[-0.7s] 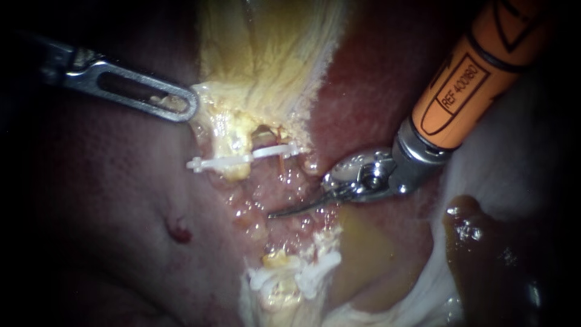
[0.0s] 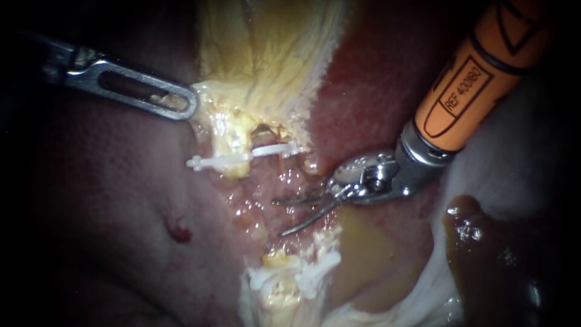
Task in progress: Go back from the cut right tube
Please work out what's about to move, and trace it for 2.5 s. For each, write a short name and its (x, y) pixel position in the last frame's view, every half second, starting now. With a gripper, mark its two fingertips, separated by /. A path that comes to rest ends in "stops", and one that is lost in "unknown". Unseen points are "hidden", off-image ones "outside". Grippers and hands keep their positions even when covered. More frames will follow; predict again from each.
yellow gallbladder with clipped tubes: (265, 69) (265, 69) (265, 68) (273, 70) (282, 73) (286, 74)
left gripper: (197, 104)/(194, 107) (197, 103)/(194, 107) (197, 103)/(194, 106) (215, 111)/(212, 115) (239, 121)/(237, 125) (253, 124)/(251, 129)
right gripper: (273, 201)/(281, 235) (305, 187)/(311, 228) (336, 173)/(342, 221) (355, 165)/(360, 215) (365, 160)/(370, 211) (370, 158)/(377, 209)

